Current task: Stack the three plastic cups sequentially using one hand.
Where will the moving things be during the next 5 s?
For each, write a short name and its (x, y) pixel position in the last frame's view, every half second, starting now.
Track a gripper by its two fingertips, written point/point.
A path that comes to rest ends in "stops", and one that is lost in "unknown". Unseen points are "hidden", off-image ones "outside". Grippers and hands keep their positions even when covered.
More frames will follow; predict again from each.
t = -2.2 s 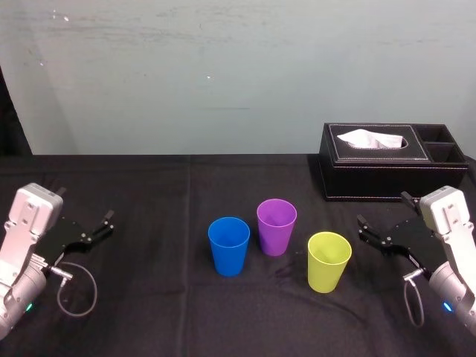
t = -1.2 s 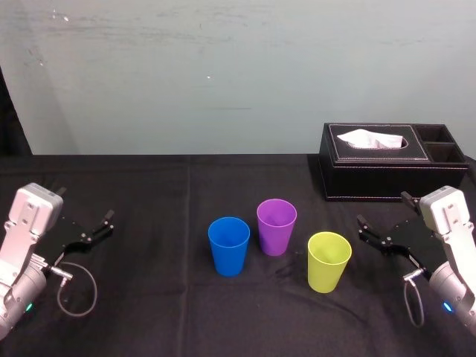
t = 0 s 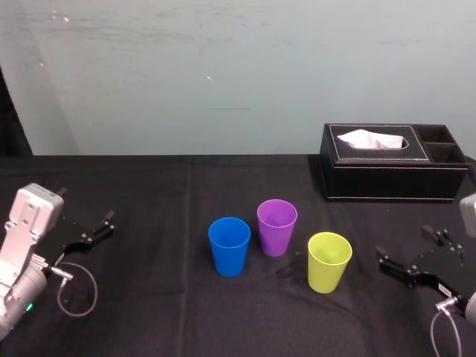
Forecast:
robot's right gripper: (378, 247)/(421, 229) (368, 291)/(408, 270) (338, 304)/(377, 282) (319, 296)/(357, 276) (315, 289)/(353, 270) (309, 281)/(348, 263) (306, 277)/(345, 261) (303, 272)/(341, 256) (302, 271)/(341, 255) (304, 270)/(337, 256) (307, 268)/(334, 257)

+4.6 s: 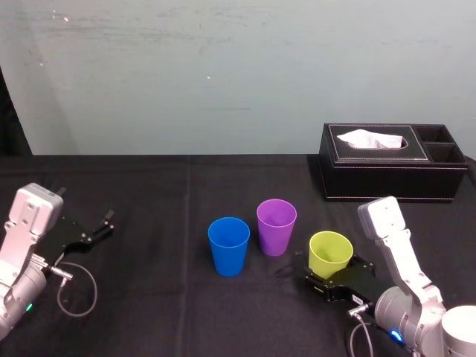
yellow-green plastic cup: (329, 260) (329, 257) (310, 228) (291, 198) (257, 190) (235, 202) (228, 208) (228, 209) (229, 211) (228, 222) (228, 234)
robot's right gripper: (306, 269)/(335, 257) (307, 267)/(334, 255) (300, 239)/(326, 224) (275, 205)/(302, 191) (234, 201)/(260, 185) (214, 219)/(239, 201) (209, 223)/(234, 206) (208, 225)/(233, 208) (210, 222)/(235, 205) (210, 225)/(235, 209) (207, 228)/(238, 207)

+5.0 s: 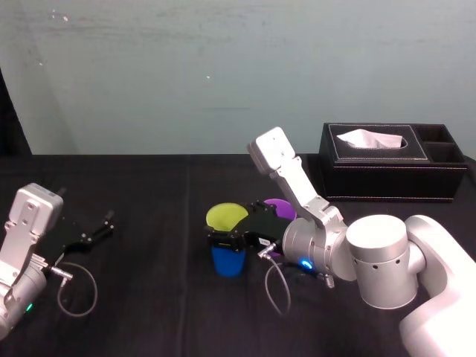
robot's right gripper: (207, 228)/(238, 207) (205, 230)/(240, 206) (225, 212)/(263, 189) (271, 228)/(310, 208) (274, 249)/(312, 230) (266, 247)/(303, 230) (257, 243)/(294, 226) (254, 238)/(291, 222) stops

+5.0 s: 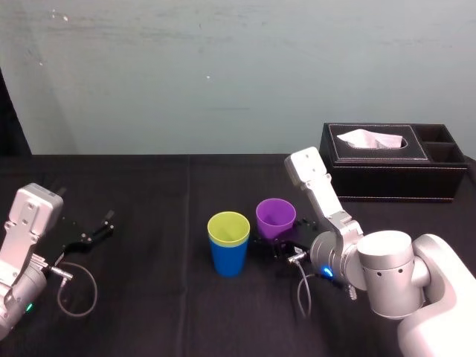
purple plastic cup: (275, 226) (276, 224) (278, 208) (274, 188) (255, 189) (239, 199) (233, 203) (231, 202) (230, 203) (229, 206) (228, 209)
robot's right gripper: (256, 237)/(288, 223) (259, 235)/(285, 225) (262, 225)/(288, 211) (263, 197)/(289, 182) (235, 206)/(262, 188) (220, 219)/(246, 201) (215, 221)/(241, 203) (214, 218)/(240, 201) (213, 220)/(238, 202) (213, 220)/(239, 203) (212, 226)/(237, 209)

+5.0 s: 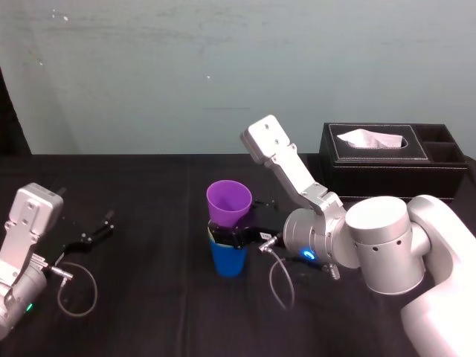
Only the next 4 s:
purple plastic cup: (228, 209) (228, 231) (228, 235) stops
robot's right gripper: (212, 226)/(237, 209) (209, 227)/(240, 206) (208, 227)/(244, 203) (234, 190)/(275, 174) (282, 196)/(325, 185) (288, 204)/(331, 194) stops

